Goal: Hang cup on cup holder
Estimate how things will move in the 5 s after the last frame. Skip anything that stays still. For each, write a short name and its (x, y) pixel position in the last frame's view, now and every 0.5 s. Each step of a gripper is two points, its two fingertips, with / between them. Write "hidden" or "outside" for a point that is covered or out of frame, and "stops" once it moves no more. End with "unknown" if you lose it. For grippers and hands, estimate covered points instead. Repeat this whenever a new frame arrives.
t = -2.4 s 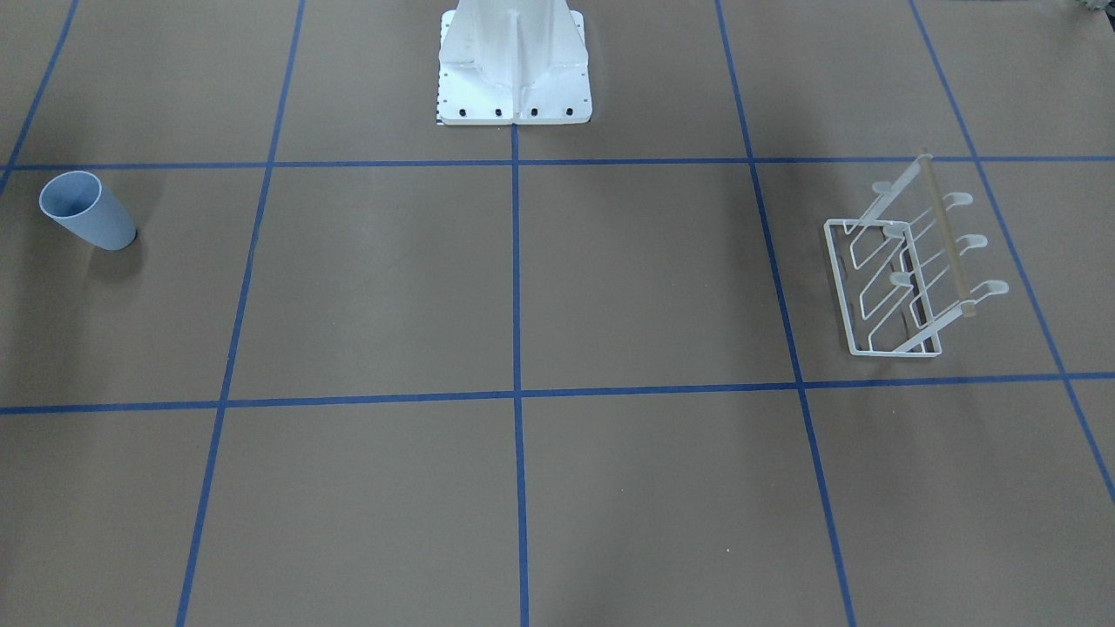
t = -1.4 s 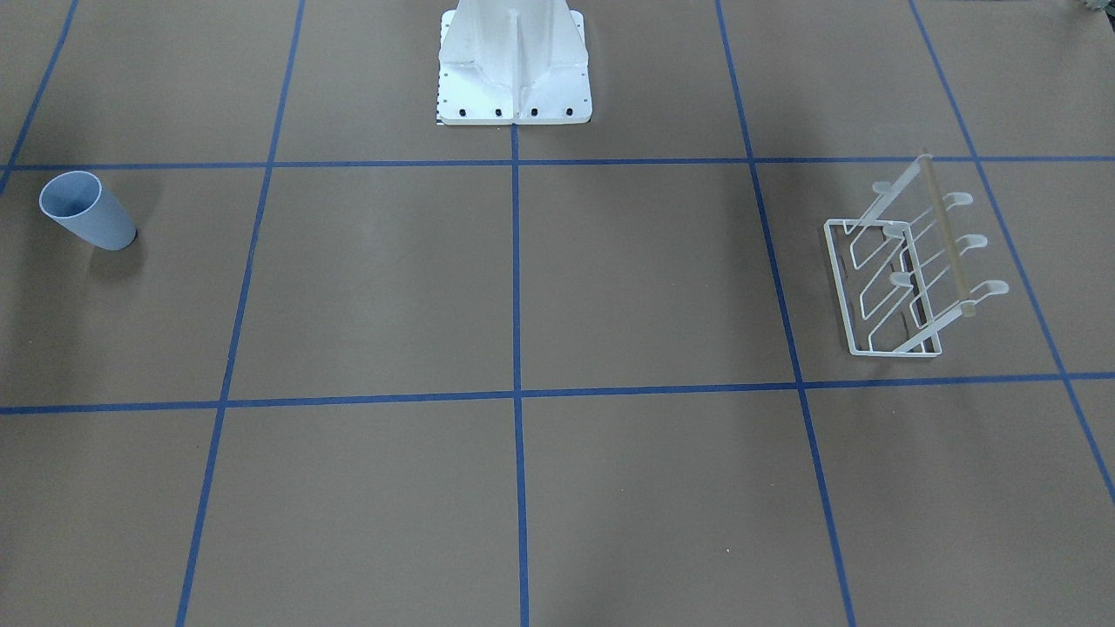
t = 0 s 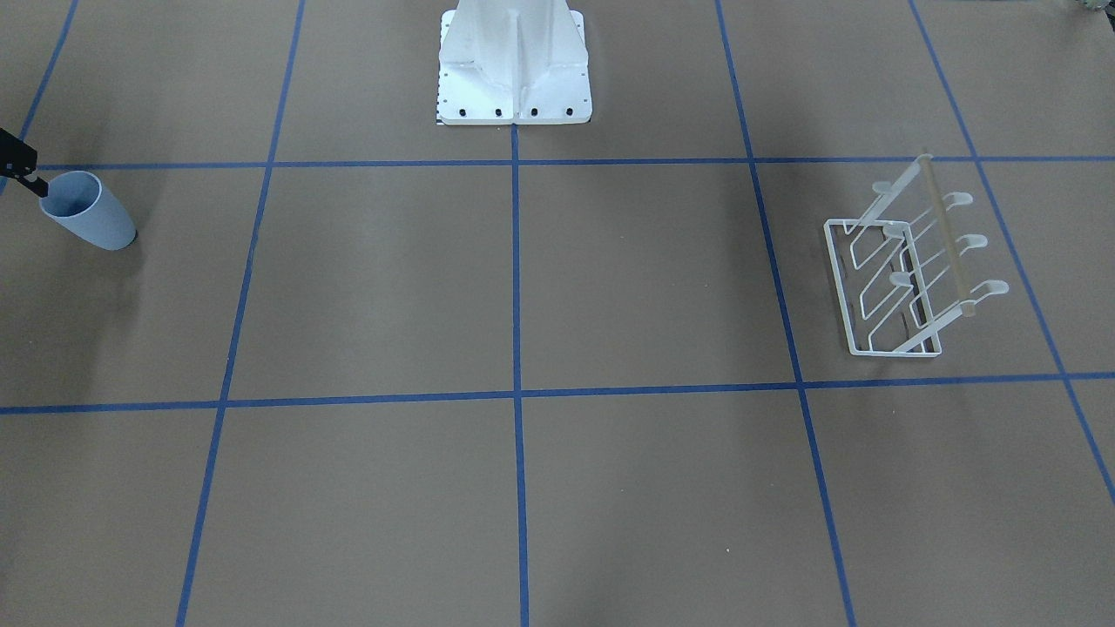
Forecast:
light blue cup: (89, 211) (89, 211) (89, 211) (90, 209) (92, 205) (98, 202) (131, 201) (199, 191) (322, 168) (424, 143) (460, 115)
robot's left gripper: outside outside outside outside outside outside outside (1089, 238)/(1034, 224) (943, 237)/(896, 216) (848, 232)/(802, 199) (757, 203)/(718, 168)
robot's right gripper: (52, 181)/outside (73, 178)/(9, 194) (78, 185)/(14, 200) (93, 185)/(32, 201) (88, 197)/(64, 203) (70, 193)/(67, 194) (81, 186)/(78, 187) (165, 193)/(163, 194) (297, 167)/(294, 167) (391, 147)/(389, 147) (438, 119)/(437, 120)

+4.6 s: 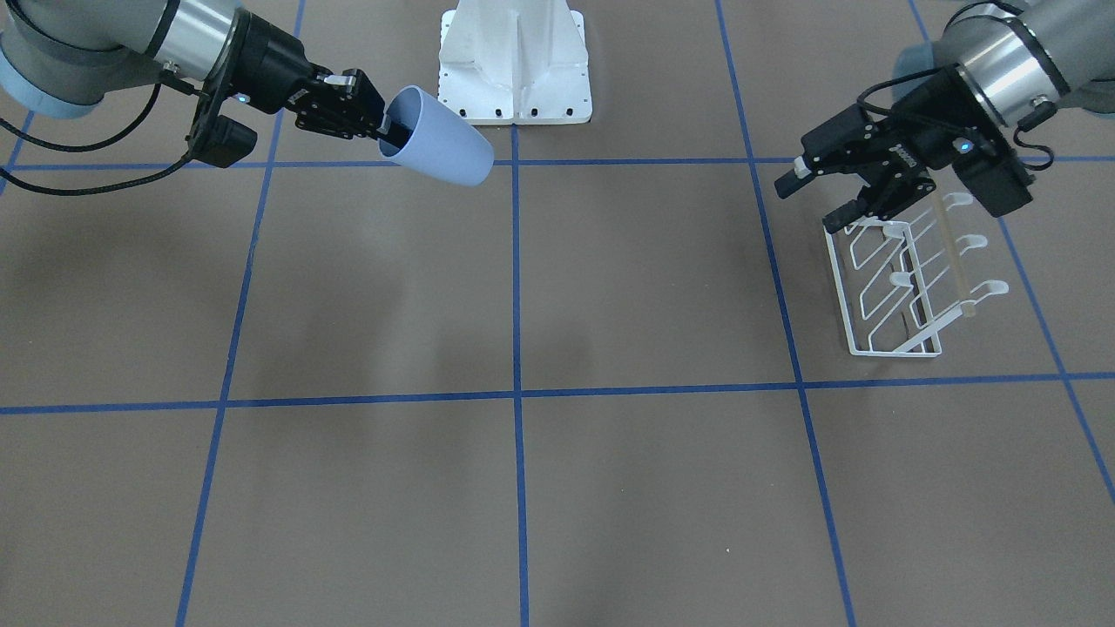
light blue cup: (437, 138) (465, 109) (493, 80) (506, 65) (520, 49) (532, 34) (537, 25) (544, 21) (554, 24) (560, 24) (563, 19)
robot's left gripper: (827, 227)/(782, 194) (746, 197)/(708, 163) (699, 153)/(673, 120) (658, 119)/(636, 83) (637, 93)/(619, 53) (625, 86)/(617, 49) (622, 72)/(633, 41) (612, 50)/(628, 20) (592, 36)/(604, 8) (581, 29)/(594, 2) (579, 29)/(591, 2)
robot's right gripper: (404, 142)/(402, 143) (444, 114)/(442, 115) (462, 88)/(461, 89) (485, 66)/(484, 67) (494, 52)/(493, 53) (502, 40)/(502, 42) (509, 29)/(508, 31) (518, 27)/(518, 29) (530, 32)/(529, 33) (534, 32)/(533, 33) (538, 26)/(537, 28)

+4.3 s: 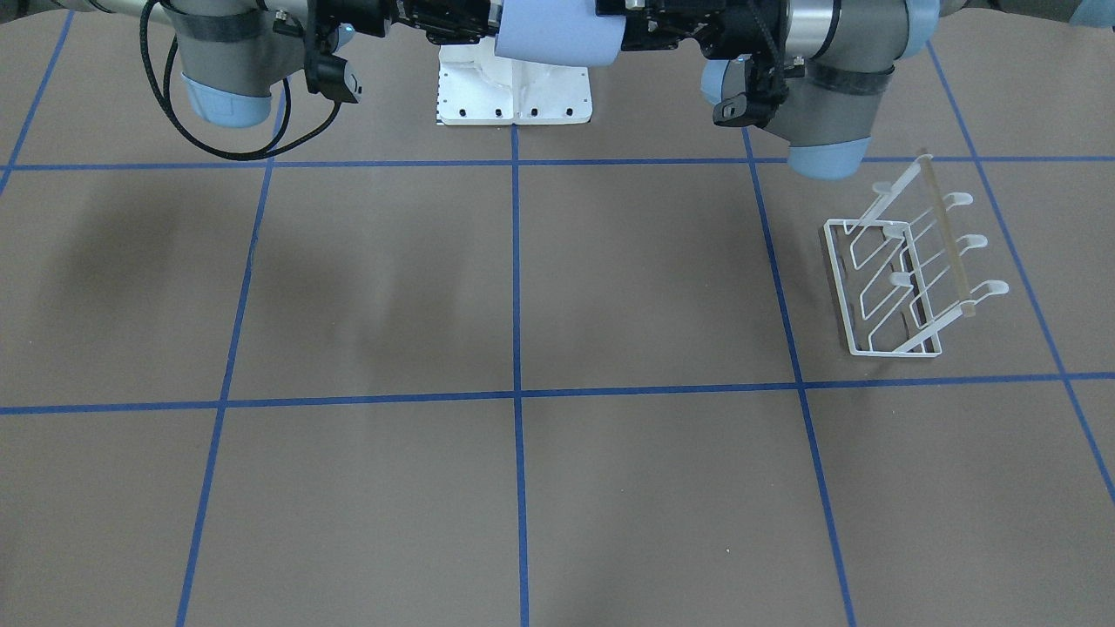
light blue cup: (559, 26) (562, 21) (565, 16) (580, 24) (676, 121) (771, 217) (879, 255) (988, 281) (1023, 275) (992, 242) (969, 246)
robot's left gripper: (582, 30)/(595, 3) (580, 29)/(593, 1) (576, 25)/(586, 3) (581, 20)/outside (652, 95)/(667, 61) (775, 215)/(770, 188) (928, 240)/(902, 222) (1017, 255)/(979, 239) (1107, 283)/(1049, 277) (1048, 220)/(984, 223) (986, 230)/(925, 232)
robot's right gripper: (532, 33)/(532, 34) (537, 28)/(536, 29) (538, 26)/(537, 29) (526, 18)/(520, 46) (467, 47)/(460, 90) (330, 142)/(310, 184) (182, 217)/(151, 250) (92, 254)/(34, 281) (42, 267)/outside (1, 260)/outside outside

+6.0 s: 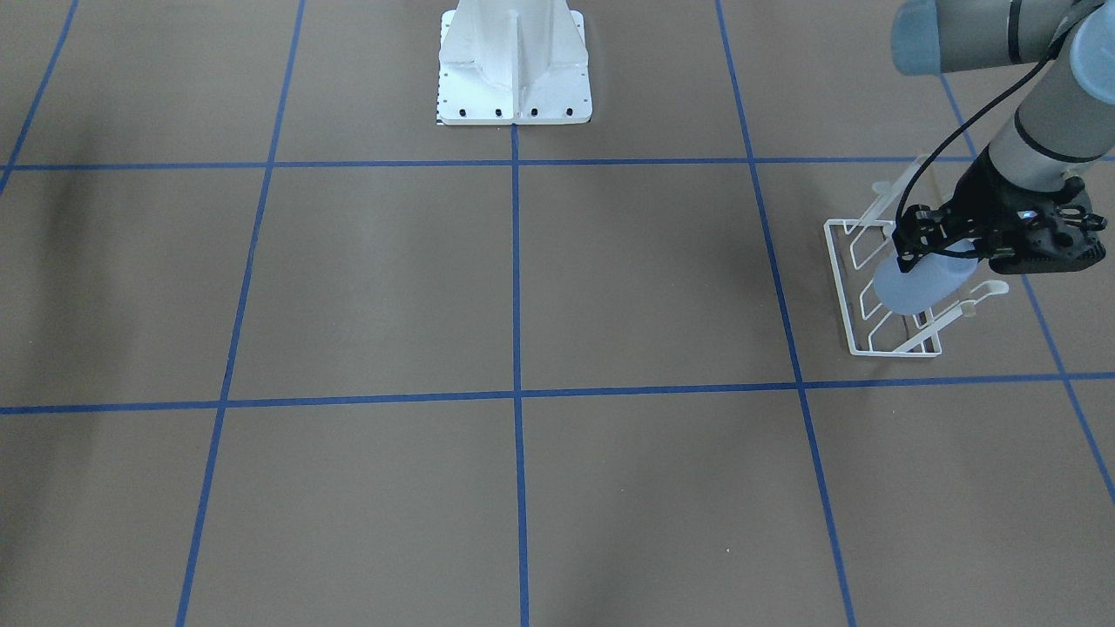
light blue cup: (925, 273) (914, 279) (904, 284) (894, 288) (884, 291) (874, 294) stops
robot's left gripper: (960, 263)/(904, 265) (957, 279)/(902, 281) (937, 278)/(884, 278) (940, 277)/(879, 277) (960, 269)/(888, 265) outside/(1058, 237) outside outside outside outside outside

